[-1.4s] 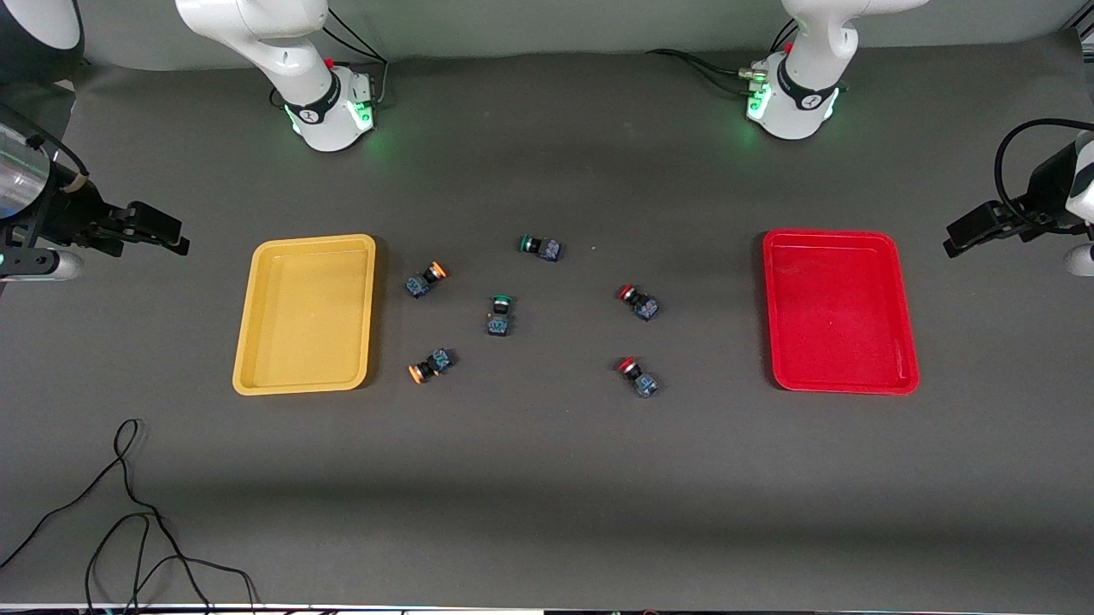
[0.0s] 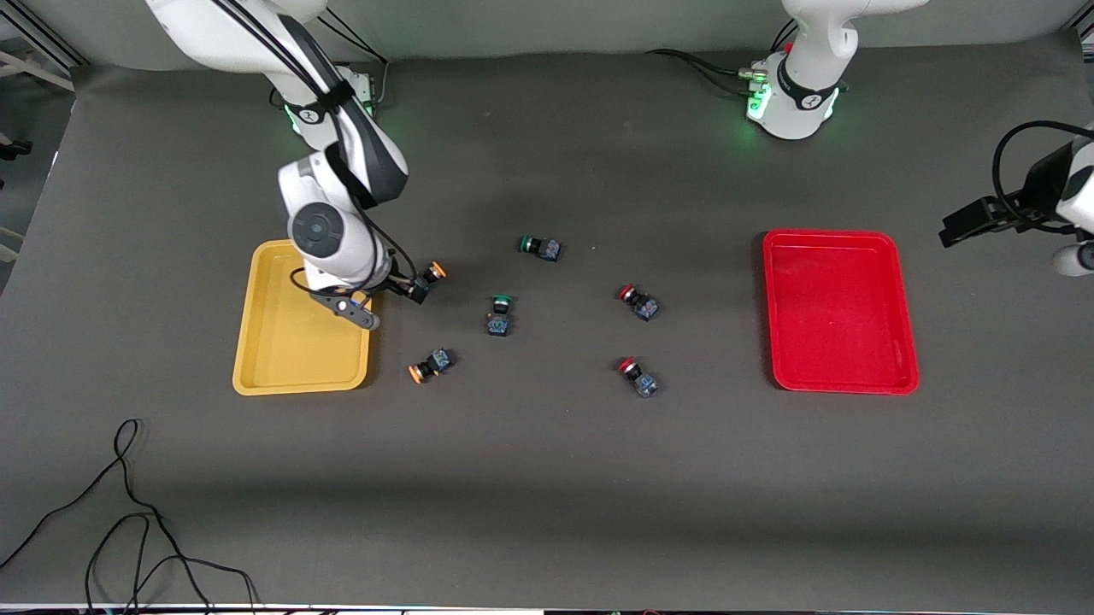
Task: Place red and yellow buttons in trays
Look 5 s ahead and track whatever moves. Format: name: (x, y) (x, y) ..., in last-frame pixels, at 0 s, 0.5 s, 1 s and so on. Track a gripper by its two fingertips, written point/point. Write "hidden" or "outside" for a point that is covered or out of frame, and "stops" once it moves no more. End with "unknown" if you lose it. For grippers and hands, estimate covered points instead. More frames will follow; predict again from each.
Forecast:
yellow-capped push button: (426, 278) (426, 278) (407, 274) (317, 278) (311, 286) (320, 290) hidden (320, 292) stops
red-capped push button: (639, 302) (639, 302) (639, 302) hidden hidden (665, 297) (726, 286) (843, 293) (815, 284) hidden hidden
robot's left gripper: (944, 240)/(1012, 226) (872, 234)/(936, 229) (721, 270)/(779, 268) (626, 295)/(671, 285) (625, 306)/(662, 294) (633, 304)/(650, 298) (716, 294)/(736, 290) (828, 294)/(848, 291) (809, 285)/(842, 281) (746, 316)/(797, 305) (642, 376)/(686, 357)
robot's right gripper: (380, 273)/(417, 295) (402, 273)/(435, 295) (399, 279)/(415, 291) (289, 280)/(307, 290) (302, 287)/(323, 298) (276, 297)/(316, 321) (400, 340)/(434, 373) (432, 358)/(462, 388) (422, 354)/(453, 385) (410, 351)/(439, 381) (409, 355)/(423, 369)

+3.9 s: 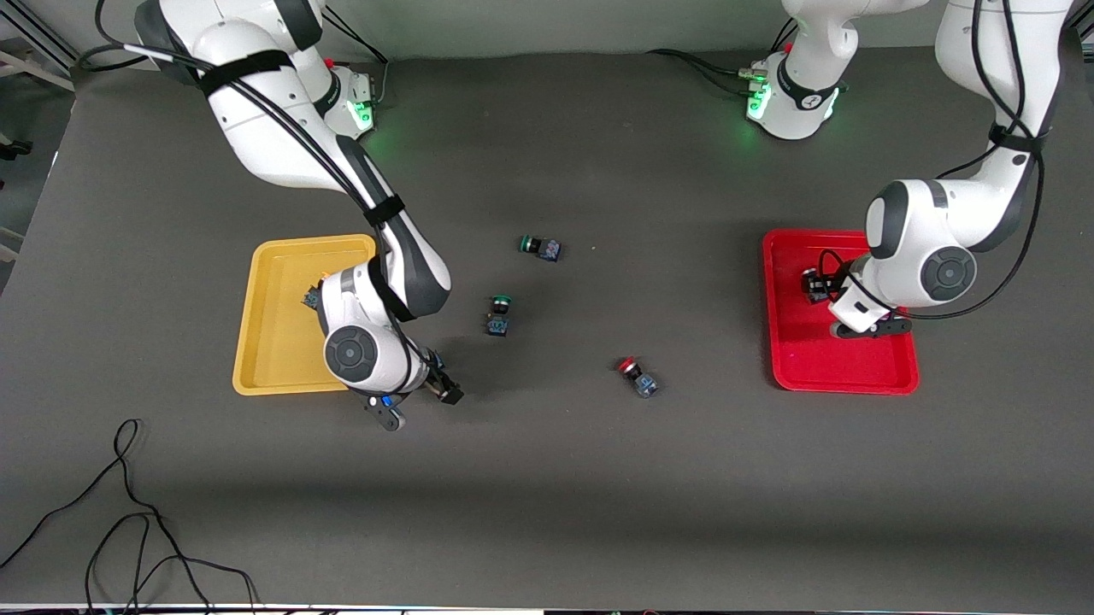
red-capped push button: (638, 376) (638, 376) (638, 376) (638, 376) (638, 376) (739, 338) (830, 318) (856, 323) stops
robot's left gripper: (809, 285)/(838, 282) (765, 310)/(817, 301) (645, 368)/(689, 350) (619, 385)/(655, 368) (631, 384)/(644, 377) (719, 344)/(736, 338) (835, 316)/(853, 315) (855, 325)/(871, 325) (859, 310)/(909, 312) (889, 255)/(956, 254) (914, 231)/(989, 230)
robot's right gripper: (424, 356)/(455, 387) (410, 351)/(440, 382) (415, 358)/(428, 372) (304, 349)/(321, 361) (289, 350)/(307, 361) (270, 339)/(309, 362) (267, 335)/(307, 359) (255, 346)/(297, 371) (178, 312)/(237, 322) (173, 295)/(234, 301) (174, 295)/(235, 300)

